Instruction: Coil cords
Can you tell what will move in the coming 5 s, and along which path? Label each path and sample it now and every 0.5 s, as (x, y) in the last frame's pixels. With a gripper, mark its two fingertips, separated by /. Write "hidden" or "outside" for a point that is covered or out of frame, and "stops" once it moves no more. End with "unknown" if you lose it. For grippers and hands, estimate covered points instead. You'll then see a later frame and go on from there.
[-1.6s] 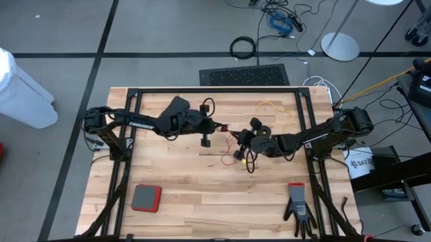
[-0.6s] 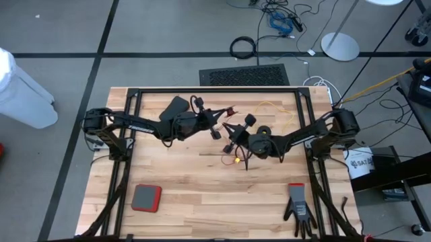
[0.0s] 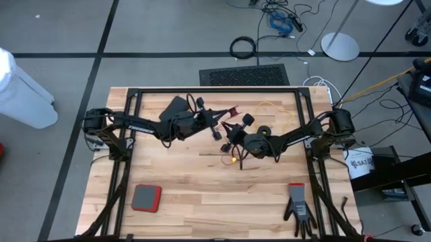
black spool with red wire: (233, 112) (235, 114) (236, 117) (236, 122) (234, 126) (232, 129) (231, 133) (224, 127) (226, 119) (230, 113) (235, 108)
thin red wire: (233, 149) (236, 153) (237, 156) (237, 156) (236, 156) (236, 156) (236, 156) (235, 151) (233, 149) (229, 149) (226, 150)
robot's left gripper: (228, 111)/(228, 111) (229, 111)/(229, 111) (230, 113)/(230, 113) (230, 117)/(230, 117) (230, 119)/(230, 119) (230, 119)/(230, 119) (228, 127)/(228, 127) (220, 125)/(220, 125) (222, 116)/(222, 116) (226, 112)/(226, 112) (228, 107)/(228, 107)
robot's right gripper: (222, 122)/(222, 122) (228, 123)/(229, 122) (233, 127)/(235, 125) (235, 131)/(236, 129) (235, 136)/(236, 134) (234, 137)/(235, 135) (238, 133)/(238, 133) (240, 130)/(240, 130) (233, 128)/(233, 128) (226, 125)/(226, 125) (230, 119)/(230, 119)

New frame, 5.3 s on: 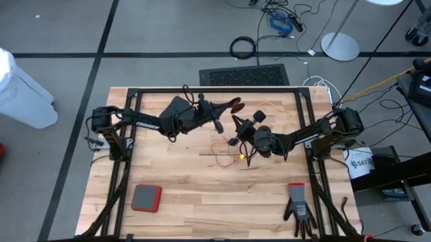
black spool with red wire: (236, 106) (238, 112) (232, 119) (227, 126) (225, 131) (223, 134) (222, 137) (219, 135) (218, 131) (228, 121) (234, 114)
robot's left gripper: (229, 104)/(229, 104) (232, 108)/(232, 108) (226, 114)/(226, 114) (222, 121)/(222, 121) (221, 126)/(221, 126) (220, 126)/(220, 126) (219, 129)/(219, 129) (215, 134)/(215, 134) (215, 130)/(215, 130) (225, 117)/(225, 117) (229, 111)/(229, 111)
robot's right gripper: (233, 115)/(233, 115) (235, 115)/(236, 115) (233, 127)/(234, 125) (231, 139)/(232, 136) (233, 147)/(233, 145) (234, 149)/(234, 146) (236, 146)/(236, 146) (236, 142)/(236, 142) (229, 140)/(229, 140) (226, 132)/(226, 132) (228, 124)/(228, 124)

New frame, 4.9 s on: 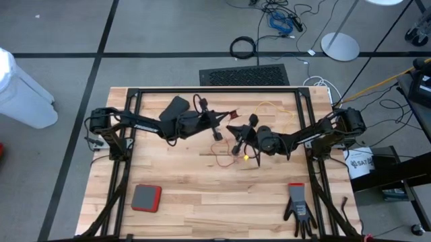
black spool with red wire: (234, 114) (237, 111) (235, 114) (229, 121) (222, 131) (217, 134) (213, 135) (214, 133) (221, 125) (228, 117) (231, 115)
robot's left gripper: (229, 113)/(229, 113) (230, 107)/(230, 107) (232, 108)/(232, 108) (224, 118)/(224, 118) (218, 125)/(218, 125) (213, 130)/(213, 130) (211, 130)/(211, 130) (210, 131)/(210, 131) (214, 126)/(214, 126) (224, 111)/(224, 111) (227, 115)/(227, 115)
robot's right gripper: (227, 126)/(227, 126) (229, 119)/(229, 119) (235, 116)/(235, 116) (235, 122)/(236, 121) (231, 134)/(232, 133) (231, 141)/(232, 139) (231, 145)/(232, 143) (231, 143)/(231, 143) (224, 137)/(224, 137) (228, 123)/(228, 123) (229, 121)/(229, 121)

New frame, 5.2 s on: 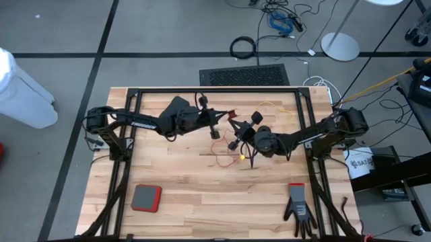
black spool with red wire: (232, 114) (234, 107) (237, 106) (233, 108) (231, 115) (230, 119) stops
robot's right gripper: (229, 120)/(229, 120) (229, 114)/(229, 114) (231, 114)/(231, 114) (231, 121)/(232, 120) (230, 131)/(231, 129) (231, 137)/(231, 135) (229, 141)/(230, 138) (229, 141)/(229, 138) (228, 140)/(228, 137) stops

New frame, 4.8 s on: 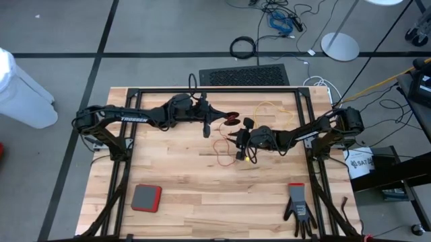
black spool with red wire: (232, 119) (233, 120) (232, 125) (220, 128) (215, 128) (224, 119) (232, 110) (235, 107) (230, 115) (223, 121) (218, 126)
robot's left gripper: (226, 114)/(226, 114) (227, 116)/(227, 116) (227, 120)/(227, 120) (217, 124)/(217, 124) (211, 122)/(211, 122) (219, 114)/(219, 114) (226, 105)/(226, 105) (229, 104)/(229, 104) (224, 111)/(224, 111) (219, 116)/(219, 116) (214, 121)/(214, 121)
robot's right gripper: (227, 138)/(228, 135) (227, 135)/(227, 135) (230, 130)/(230, 130) (234, 128)/(234, 128) (233, 126)/(233, 126) (225, 124)/(225, 124) (226, 119)/(226, 119) (230, 116)/(230, 116) (234, 120)/(234, 119) (231, 128)/(232, 127) (229, 139)/(229, 137)

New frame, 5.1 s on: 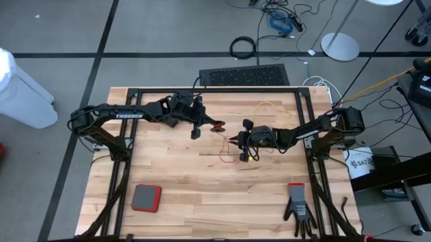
black spool with red wire: (218, 126) (214, 130) (211, 134) (209, 135) (220, 120) (230, 106) (232, 110) (234, 113) (224, 127) (219, 134) (215, 141)
robot's left gripper: (214, 121)/(214, 121) (212, 126)/(212, 126) (211, 129)/(211, 129) (206, 130)/(206, 130) (217, 117)/(217, 117) (224, 105)/(224, 105) (228, 102)/(228, 102) (227, 109)/(227, 109) (221, 121)/(221, 121) (216, 128)/(216, 128) (213, 134)/(213, 134)
robot's right gripper: (229, 141)/(229, 139) (230, 147)/(230, 146) (231, 142)/(231, 142) (228, 138)/(228, 138) (220, 131)/(220, 131) (224, 116)/(224, 116) (229, 112)/(229, 112) (230, 121)/(230, 120) (230, 133)/(230, 133) (228, 146)/(228, 145) (230, 151)/(230, 151)

